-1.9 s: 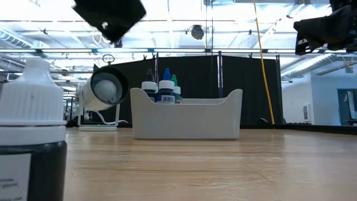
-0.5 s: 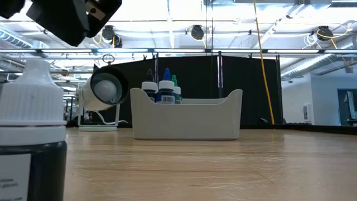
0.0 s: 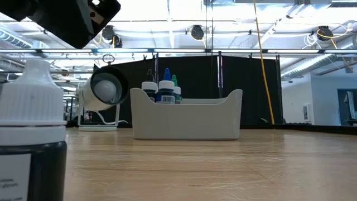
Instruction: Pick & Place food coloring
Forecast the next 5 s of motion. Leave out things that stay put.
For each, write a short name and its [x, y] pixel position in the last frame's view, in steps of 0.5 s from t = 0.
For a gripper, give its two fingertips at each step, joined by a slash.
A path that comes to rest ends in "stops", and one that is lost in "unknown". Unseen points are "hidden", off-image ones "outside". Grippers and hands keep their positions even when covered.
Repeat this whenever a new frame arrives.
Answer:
robot's left gripper: [85, 37]/[20, 3] [84, 36]/[19, 3] [86, 36]/[22, 4] [95, 38]/[42, 11] [98, 39]/[49, 13] [98, 39]/[49, 13] [98, 39]/[49, 13] [98, 39]/[49, 13] [88, 48]/[36, 25] outside outside
robot's right gripper: outside outside outside outside outside outside outside outside outside [245, 42]/[240, 38] [215, 68]/[212, 65]

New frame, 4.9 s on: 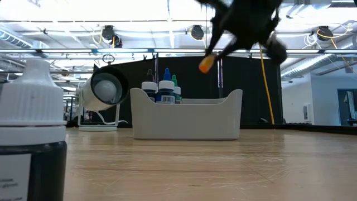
orange food coloring bottle: [209, 61] [212, 83] [215, 90] [213, 95] [213, 97] [216, 97] [219, 96] [222, 95] stops
green food coloring bottle: [175, 94] [175, 94] [175, 94] [176, 94] [178, 95] [181, 95] stops
pink food coloring bottle: [153, 95] [153, 95] [153, 95] [154, 95] [156, 95] [160, 95] stops
robot's right gripper: [214, 61]/[210, 58] [217, 88]/[213, 86] [220, 85]/[216, 83] [220, 100]/[216, 99] [219, 101]/[215, 99] [221, 99]/[217, 97] [223, 89]/[219, 87] [226, 90]/[222, 88] [229, 95]/[225, 94] [231, 99]/[225, 98] [231, 99]/[224, 97]

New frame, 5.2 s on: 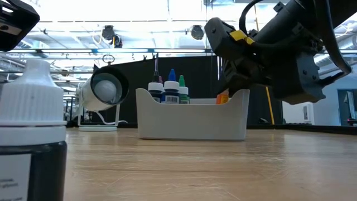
robot's left gripper: outside outside outside outside [22, 86]/outside [57, 94]/[16, 87] outside outside outside [115, 32]/outside [113, 91]/outside
robot's right gripper: [231, 99]/[224, 97] [235, 98]/[225, 95] [229, 47]/[221, 39] outside outside [293, 12]/[292, 13] [292, 16]/[292, 16] [291, 23]/[291, 23] [291, 26]/[291, 26] stops

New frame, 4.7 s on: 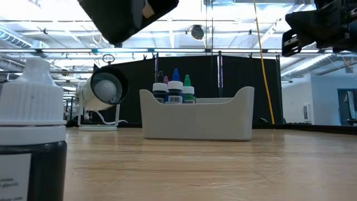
white-capped dark food coloring bottle: [32, 137] [32, 137] [32, 137] [32, 137] [21, 93] [3, 28] hidden hidden hidden [230, 95] hidden
robot's left gripper: [114, 32]/outside [117, 125]/outside [114, 163]/outside [106, 164]/outside [50, 171]/outside outside outside [247, 35]/[246, 33] [240, 81]/[240, 81] [242, 99]/[242, 100] [244, 111]/[243, 113]
robot's right gripper: [291, 26]/[291, 26] [291, 26]/[291, 26] [291, 26]/[291, 26] [291, 26]/[291, 26] [291, 26]/[291, 26] [291, 26]/[291, 26] [291, 27]/[291, 27] [283, 35]/[283, 35] stops

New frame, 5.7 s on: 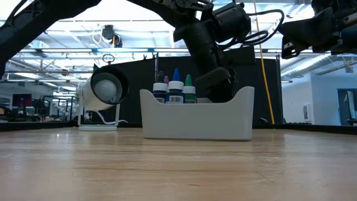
robot's left gripper: [241, 116]/[240, 120] [236, 60]/[234, 60] outside outside [72, 5]/[72, 5] [71, 22]/[71, 22] [72, 31]/[71, 31] [72, 37]/[72, 37] [62, 37]/[62, 37] [60, 32]/[59, 32] [63, 41]/[63, 41]
robot's right gripper: [284, 36]/[284, 36] [284, 35]/[284, 35] [290, 35]/[290, 35] [291, 30]/[291, 30] [291, 30]/[291, 30] [297, 28]/[297, 28] [298, 23]/[298, 23] [297, 17]/[297, 17] [303, 21]/[303, 21] stops

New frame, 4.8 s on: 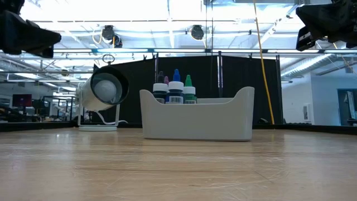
robot's left gripper: [60, 35]/[60, 35] [65, 41]/[64, 40] stops

